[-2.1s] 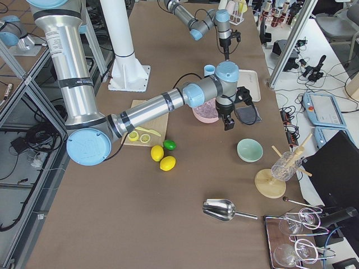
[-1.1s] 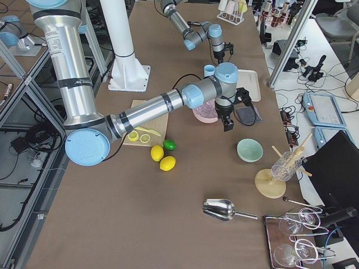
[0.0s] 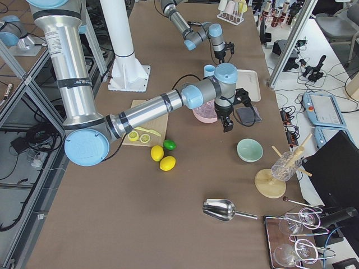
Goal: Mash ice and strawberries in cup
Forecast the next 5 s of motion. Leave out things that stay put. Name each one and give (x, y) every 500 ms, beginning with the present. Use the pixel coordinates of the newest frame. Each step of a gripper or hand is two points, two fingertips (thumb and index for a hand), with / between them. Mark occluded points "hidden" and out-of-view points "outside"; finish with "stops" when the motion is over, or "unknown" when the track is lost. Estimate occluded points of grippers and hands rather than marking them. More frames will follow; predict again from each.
robot's left gripper: (222, 70)/(222, 72) (224, 60)/(224, 62) (208, 56)/(209, 58) (205, 61)/(205, 64) (210, 65)/(210, 67) (210, 64)/(210, 67) (216, 49)/(217, 54) (223, 23)/(225, 27) (218, 14)/(219, 18) (212, 15)/(214, 19) (211, 16)/(212, 21)

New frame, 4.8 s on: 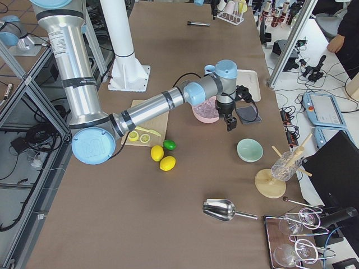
steel muddler with black tip: (199, 24) (199, 24) (199, 24) (199, 24) (199, 25) (203, 24) (213, 20) (220, 21) (220, 30) (220, 39) (223, 44)
robot's left gripper: (211, 16)/(212, 20) (208, 20)/(209, 24) (203, 22)/(204, 27) (203, 25)/(203, 28) (203, 26)/(203, 28) (206, 25)/(206, 27) (219, 22)/(219, 23) (230, 16)/(230, 17) (231, 21)/(232, 22) (227, 33)/(227, 34) (230, 37)/(230, 38)

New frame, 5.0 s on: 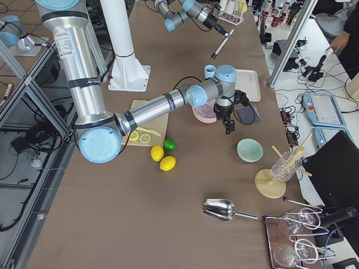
steel muddler with black tip: (223, 44) (223, 51) (222, 55) (220, 56) (218, 57) (218, 58) (219, 58) (222, 51) (226, 39) (228, 28) (218, 23)
human hand: (329, 47)/(326, 50) (329, 47)/(326, 50) (330, 46)/(326, 50) (330, 46)/(326, 50) (330, 46)/(326, 50) (330, 46)/(326, 50) (330, 46)/(326, 50) (330, 46)/(326, 50) (330, 46)/(326, 50) (329, 45)/(326, 49) (325, 40)/(323, 44)
robot's left gripper: (230, 37)/(230, 38) (230, 44)/(231, 46) (227, 49)/(227, 50) (224, 51)/(225, 52) (225, 49)/(225, 51) (227, 46)/(227, 47) (225, 51)/(226, 53) (228, 45)/(228, 46) (237, 33)/(238, 34) (235, 25)/(235, 26) (223, 22)/(223, 24)

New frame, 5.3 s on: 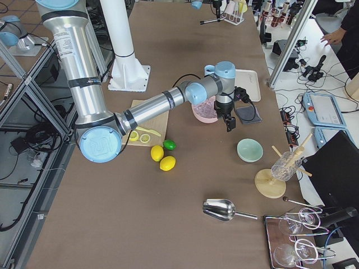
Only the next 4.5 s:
steel muddler with black tip: (212, 21) (208, 24) (204, 26) stops
human hand: (323, 37)/(321, 41) (323, 38)/(321, 43) (323, 37)/(321, 43) (325, 19)/(324, 24) (322, 20)/(322, 26) (319, 22)/(321, 29) (316, 23)/(320, 31) outside outside outside
robot's left gripper: (218, 21)/(218, 23) (211, 25)/(210, 27) (210, 25)/(209, 28) (216, 8)/(217, 12) outside outside outside outside stops
robot's right gripper: (220, 119)/(229, 131) (221, 119)/(230, 131) (222, 119)/(231, 130) (221, 120)/(230, 131) (217, 125)/(225, 137) (216, 126)/(224, 139) (216, 127)/(225, 139) (216, 129)/(224, 141) (219, 141)/(227, 156) (218, 148)/(227, 163)

